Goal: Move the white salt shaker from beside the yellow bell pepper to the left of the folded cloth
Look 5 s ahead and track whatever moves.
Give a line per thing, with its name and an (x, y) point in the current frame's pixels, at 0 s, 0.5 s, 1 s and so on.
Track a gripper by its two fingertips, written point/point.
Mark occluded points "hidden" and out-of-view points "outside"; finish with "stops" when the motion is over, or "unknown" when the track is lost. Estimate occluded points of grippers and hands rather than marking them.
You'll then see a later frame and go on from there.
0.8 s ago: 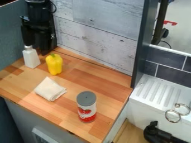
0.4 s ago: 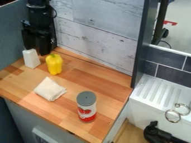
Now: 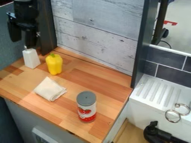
white salt shaker: (31, 57) (31, 57) (31, 57) (31, 57) (31, 57) (31, 57) (29, 57) (26, 64) (24, 74) (21, 80) (19, 83)
black robot gripper: (16, 41)/(31, 48) (11, 40)/(25, 46) (10, 41)/(23, 46) (14, 44)/(26, 50) (17, 45)/(28, 51) (20, 48)/(30, 52) (20, 50)/(28, 52) (16, 56)/(25, 59) (13, 66)/(23, 69) (11, 72)/(21, 75) (9, 75)/(20, 78)

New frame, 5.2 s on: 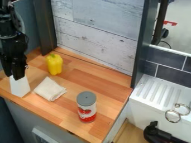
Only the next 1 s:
black robot gripper: (9, 76)/(19, 79) (17, 61)/(30, 66) (24, 47)/(40, 53)

